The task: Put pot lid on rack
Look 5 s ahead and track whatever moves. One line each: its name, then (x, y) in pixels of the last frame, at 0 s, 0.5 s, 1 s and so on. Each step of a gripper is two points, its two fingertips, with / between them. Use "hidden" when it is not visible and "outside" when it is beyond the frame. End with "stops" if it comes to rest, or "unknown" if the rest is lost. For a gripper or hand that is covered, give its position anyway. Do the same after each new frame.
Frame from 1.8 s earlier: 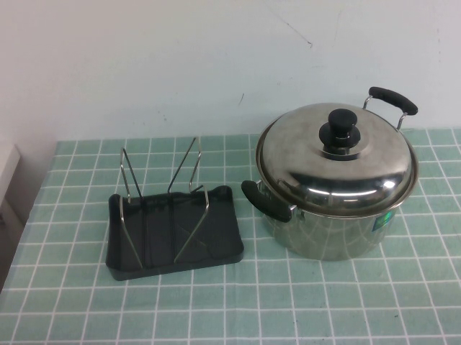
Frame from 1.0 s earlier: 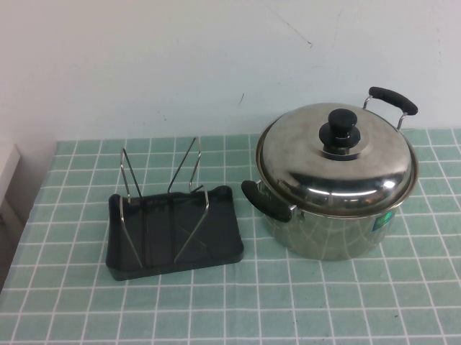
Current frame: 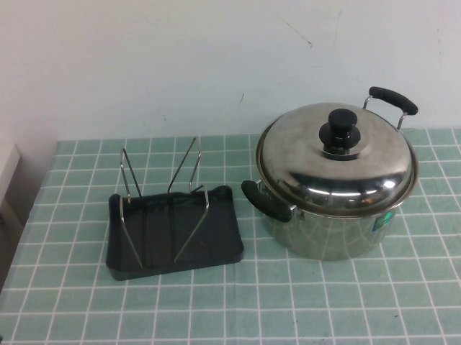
steel pot lid with black knob: (337, 158) (337, 158) (337, 158) (337, 156) (280, 146) (187, 160) (179, 127) (160, 157) (140, 202) (104, 228) (82, 188)
robot's left gripper: outside (2, 172)/(2, 172) (23, 187)/(23, 187) (22, 187)/(22, 187) (53, 206)/(27, 185) (77, 232)/(54, 204) (101, 251)/(75, 225) (86, 241)/(71, 216) (77, 233)/(63, 209) (72, 222)/(66, 217) (59, 181)/(57, 178)
robot's right gripper: outside (348, 100)/(368, 80) (321, 125)/(355, 99) (326, 124)/(343, 111) (323, 49)/(343, 23) (149, 150)/(165, 107) (145, 101)/(169, 61) (132, 94)/(153, 61) (120, 125)/(137, 93) (107, 157)/(121, 122) (154, 83)/outside

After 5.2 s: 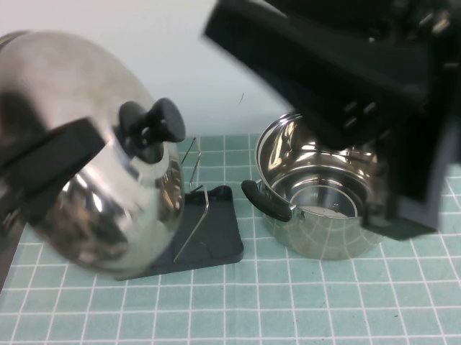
steel pot lid with black knob: (81, 154) (126, 130) (163, 154) (170, 171) (166, 179) (162, 186) stops
robot's left gripper: (88, 135)/(90, 131) (162, 123)/(168, 121) (195, 140)/(202, 140) (207, 169)/(216, 170) (167, 130)/(202, 139) outside (65, 190)/(65, 190) (99, 290)/(99, 291) (101, 324)/(102, 324) outside outside
robot's right gripper: (226, 23)/outside outside outside outside outside outside outside outside outside stops

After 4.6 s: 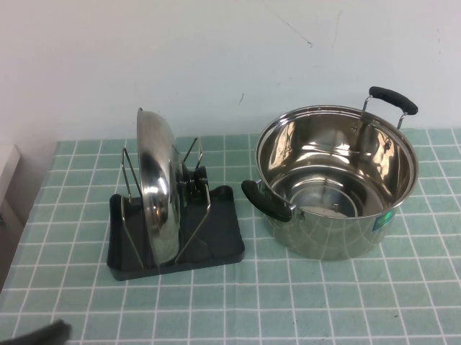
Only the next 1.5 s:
robot's left gripper: (80, 339)/(80, 339) outside stops

